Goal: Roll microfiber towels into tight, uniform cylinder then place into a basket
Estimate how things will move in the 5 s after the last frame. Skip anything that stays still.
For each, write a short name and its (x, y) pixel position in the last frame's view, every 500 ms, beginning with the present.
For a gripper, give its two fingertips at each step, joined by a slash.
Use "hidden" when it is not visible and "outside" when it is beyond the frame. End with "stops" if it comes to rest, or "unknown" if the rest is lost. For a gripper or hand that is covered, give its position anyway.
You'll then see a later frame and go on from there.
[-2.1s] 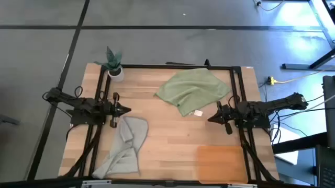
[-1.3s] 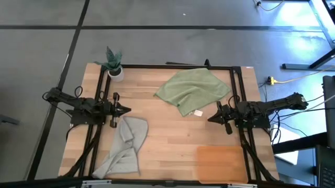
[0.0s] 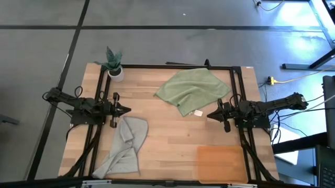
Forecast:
robot's left gripper: (131, 110)/(131, 110) (124, 98)/(124, 99) (128, 90)/(128, 91) (139, 90)/(139, 91) (142, 92)/(142, 92) (150, 94)/(151, 96) (151, 94)/(152, 97) (155, 95)/(156, 97) (155, 92)/(156, 94) (155, 94)/(156, 96) (156, 95)/(156, 95)
robot's right gripper: (207, 117)/(207, 116) (207, 113)/(207, 112) (209, 107)/(209, 107) (212, 101)/(212, 101) (206, 103)/(206, 103) stops

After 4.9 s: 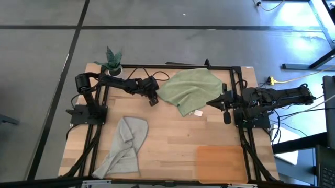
green microfiber towel: (193, 90) (193, 90) (191, 92) (188, 95) (186, 95) (186, 95) (186, 95) (185, 95) (182, 94) (174, 89) (167, 76)
robot's left gripper: (156, 95)/(156, 95) (156, 95)/(156, 95) (156, 93)/(156, 93) (151, 91)/(151, 91) (151, 93)/(151, 93) (150, 94)/(150, 94) (150, 94)/(150, 94) (150, 94)/(150, 94) (145, 89)/(145, 89) (139, 78)/(139, 78) (129, 56)/(129, 56)
robot's right gripper: (206, 104)/(206, 104) (206, 104)/(206, 104) (204, 105)/(204, 105) (196, 109)/(196, 109) (192, 125)/(191, 122) (187, 130)/(185, 127) (187, 130)/(186, 127) (186, 128)/(186, 128) (185, 113)/(185, 113) (193, 88)/(193, 88) (202, 62)/(202, 62)

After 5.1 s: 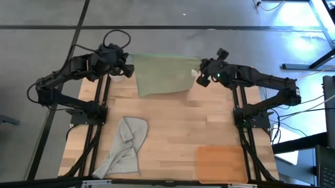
green microfiber towel: (165, 73) (169, 70) (171, 77) (172, 90) (173, 88) (172, 71) (172, 72) (173, 86) (173, 83) (175, 73) (178, 62)
robot's left gripper: (128, 54)/(128, 54) (136, 48)/(136, 48) (141, 57)/(141, 57) (143, 82)/(143, 82) (144, 65)/(144, 65) (142, 41)/(142, 41) (143, 66)/(143, 66) (147, 84)/(147, 84) (141, 56)/(141, 56) (139, 50)/(139, 50) (142, 40)/(142, 40)
robot's right gripper: (203, 59)/(203, 59) (201, 49)/(201, 49) (201, 54)/(201, 54) (200, 81)/(200, 81) (201, 65)/(201, 65) (204, 46)/(204, 46) (202, 64)/(202, 64) (201, 83)/(201, 83) (206, 61)/(206, 61) (209, 54)/(209, 54) (213, 45)/(213, 45)

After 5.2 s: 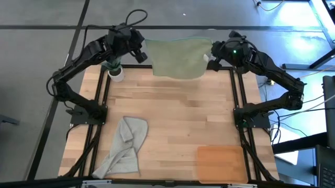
green microfiber towel: (178, 57) (179, 70) (177, 83) (174, 95) (173, 100) (174, 100) (175, 99) stops
robot's left gripper: (144, 39)/(144, 39) (144, 60)/(144, 60) (144, 76)/(144, 76) (143, 96)/(143, 96) (143, 109)/(143, 109) (144, 98)/(144, 98) (146, 93)/(146, 93) (147, 89)/(147, 89) (149, 86)/(149, 86) (149, 84)/(150, 85) (149, 83)/(151, 85)
robot's right gripper: (213, 44)/(213, 44) (212, 62)/(212, 62) (208, 80)/(208, 80) (204, 96)/(204, 96) (202, 107)/(202, 107) (203, 98)/(203, 98) (202, 93)/(202, 93) (201, 87)/(201, 87) (199, 87)/(199, 87) (198, 88)/(199, 85) (193, 92)/(194, 89)

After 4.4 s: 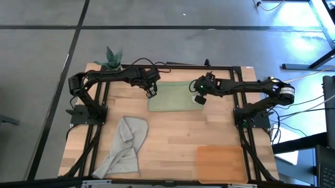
green microfiber towel: (175, 97) (175, 97) (175, 97) (175, 97) (175, 98) (175, 100) (175, 103) stops
robot's left gripper: (149, 85)/(149, 85) (148, 81)/(150, 83) (154, 94)/(155, 96) (152, 101)/(153, 103) (154, 109)/(155, 111) (158, 111)/(159, 113) (153, 98)/(154, 100) (153, 106)/(154, 108) (155, 113)/(156, 114) (155, 106)/(156, 108) (156, 112)/(156, 114)
robot's right gripper: (198, 88)/(199, 86) (196, 89)/(197, 85) (194, 108)/(194, 104) (199, 106)/(200, 103) (200, 99)/(201, 96) (192, 101)/(193, 98) (195, 113)/(195, 110) (199, 105)/(200, 102) (196, 97)/(197, 94) (188, 110)/(188, 107) (187, 116)/(187, 113)

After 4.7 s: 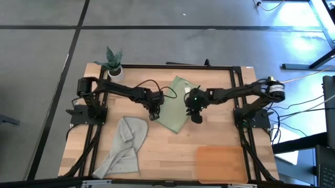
green microfiber towel: (176, 104) (175, 103) (174, 102) (173, 101) (173, 101) (173, 101) (173, 101) (173, 100) stops
robot's left gripper: (156, 108)/(157, 111) (156, 115)/(157, 117) (157, 116)/(157, 118) (157, 111)/(158, 113) (157, 112)/(157, 114) (156, 112)/(157, 114) (156, 112)/(156, 114) (156, 113)/(156, 116) (157, 117)/(157, 120) (160, 120)/(159, 122) (160, 122)/(159, 124)
robot's right gripper: (187, 115)/(187, 112) (188, 113)/(188, 110) (186, 106)/(186, 103) (187, 118)/(186, 114) (188, 125)/(186, 122) (187, 126)/(184, 121) (188, 126)/(184, 121) (186, 123)/(184, 119) (183, 121)/(183, 120) stops

